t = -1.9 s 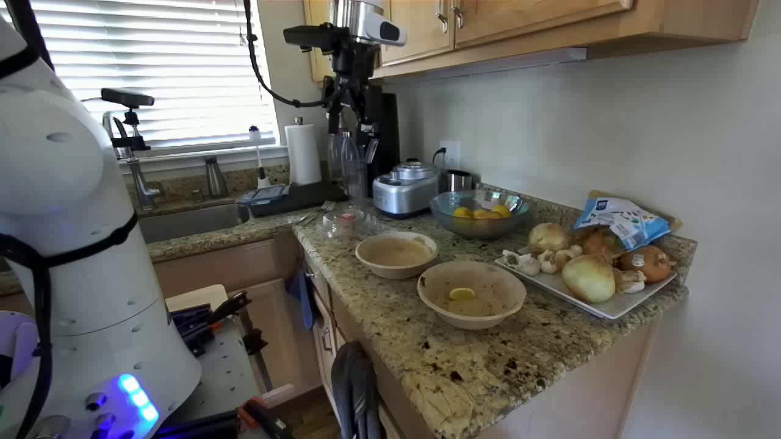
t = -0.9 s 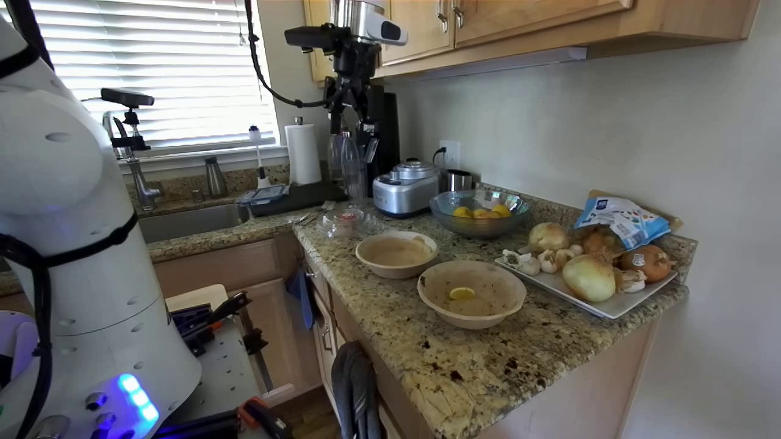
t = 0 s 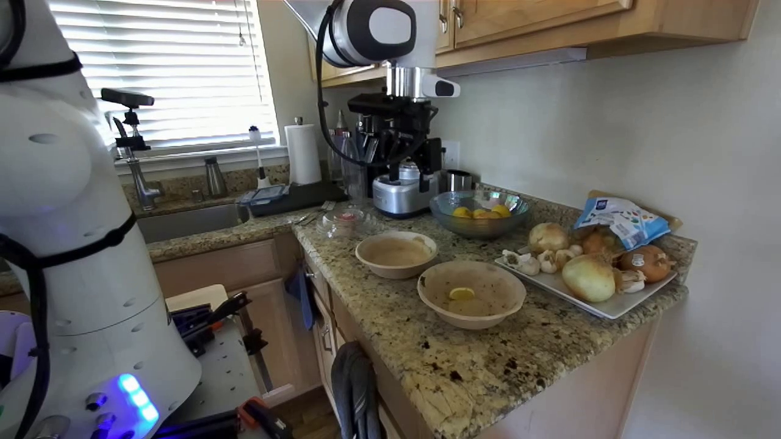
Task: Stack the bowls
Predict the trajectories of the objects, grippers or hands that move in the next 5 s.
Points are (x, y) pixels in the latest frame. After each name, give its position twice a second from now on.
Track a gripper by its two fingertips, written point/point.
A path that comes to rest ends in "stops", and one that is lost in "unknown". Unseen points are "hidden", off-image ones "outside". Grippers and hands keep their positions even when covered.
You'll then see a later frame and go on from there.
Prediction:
gripper: (424, 190)/(396, 181) (426, 191)/(398, 182) (447, 223)/(418, 209) (480, 249)/(447, 228) (486, 254)/(452, 233) (495, 270)/(461, 246) (515, 293)/(481, 262) (515, 295)/(481, 264) (513, 318)/(480, 285) (511, 324)/(494, 305) (511, 317)/(509, 315)

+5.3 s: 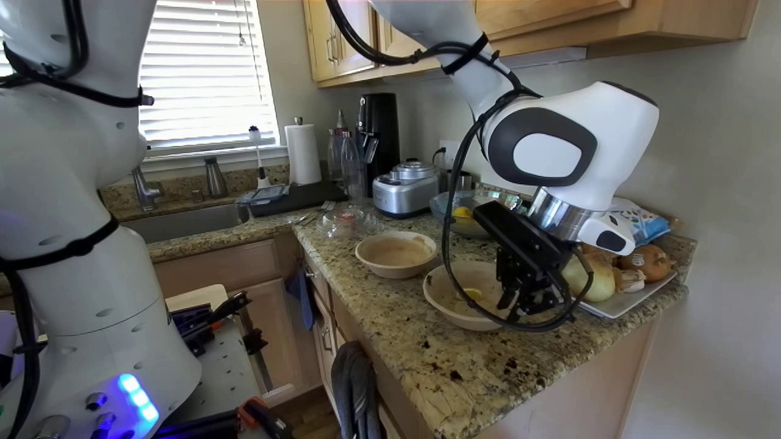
beige bowl with lemon slice: (477, 295) (477, 295) (477, 295) (477, 295) (477, 295) (476, 295) (470, 282) (463, 268) (446, 240) (425, 216) (410, 215)
gripper: (512, 320)/(504, 310) (521, 327)/(496, 298) (525, 331)/(491, 293) (520, 335)/(494, 306) (513, 327)/(504, 316) (508, 317)/(507, 316) (509, 313)/(508, 311) (501, 293)/(499, 291) (489, 252)/(488, 250) (462, 227)/(461, 226) (438, 232)/(437, 231)

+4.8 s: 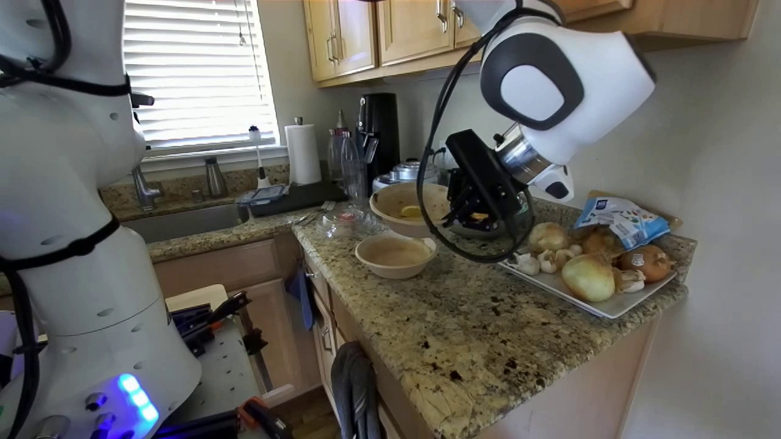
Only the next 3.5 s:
beige bowl with lemon slice: (414, 211) (403, 222) (393, 233) (383, 243) (386, 246) (390, 250) stops
gripper: (446, 227)/(445, 226) (427, 245)/(426, 244) (407, 253)/(406, 252) (399, 252)/(399, 251) (408, 253)/(405, 249) (423, 259)/(410, 241) (437, 252)/(415, 226) (463, 258)/(433, 236)

